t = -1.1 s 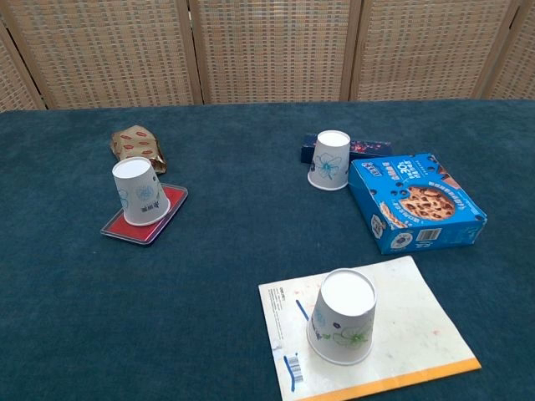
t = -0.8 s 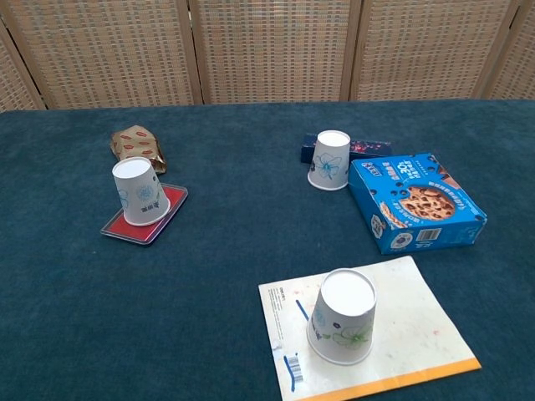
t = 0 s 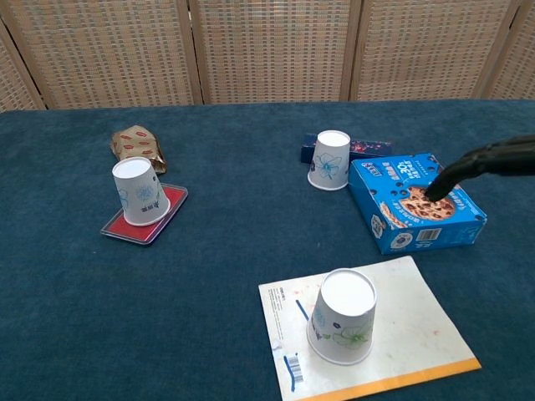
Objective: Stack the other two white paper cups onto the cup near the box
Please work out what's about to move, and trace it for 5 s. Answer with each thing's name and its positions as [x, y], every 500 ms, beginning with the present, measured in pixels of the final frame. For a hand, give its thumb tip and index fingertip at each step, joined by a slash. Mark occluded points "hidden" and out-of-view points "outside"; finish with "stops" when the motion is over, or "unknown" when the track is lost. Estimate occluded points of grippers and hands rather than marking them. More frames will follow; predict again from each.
white paper cup with green flower: [343, 317] [343, 317] [343, 317] [339, 301] [341, 210] [351, 98] [346, 98] [334, 119] [331, 141] [329, 155] [329, 155]
right robot hand: [533, 280]/[427, 198] [427, 322]/[319, 241] [368, 338]/[290, 274] [339, 311]/[301, 283] [335, 210]/[310, 194] [340, 89]/[324, 78] [332, 88]/[321, 80] [321, 111]/[308, 99] [326, 119]/[295, 73] [406, 133]/[358, 52] [513, 148]/[454, 43]

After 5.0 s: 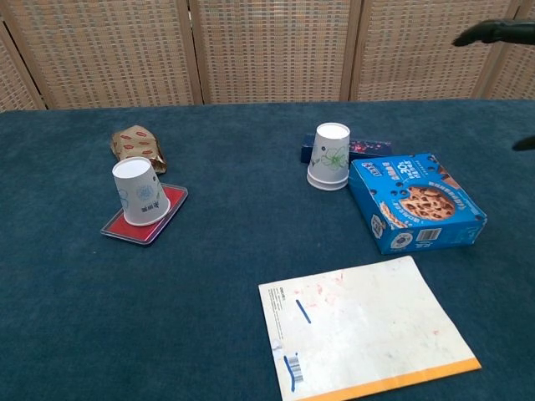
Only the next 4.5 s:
white paper cup with blue flowers: [140, 191] [140, 191] [140, 191] [142, 190] [144, 189] [221, 96] [299, 94] [325, 109] [331, 137] [330, 148]
left robot hand: outside [24, 178]/[83, 82] [101, 190]/[139, 145] [118, 192]/[148, 154] [129, 191]/[148, 159] [207, 98]/[220, 61] [289, 94]/[299, 62] [316, 104]/[333, 66] [312, 108]/[347, 37] [251, 98]/[286, 15]

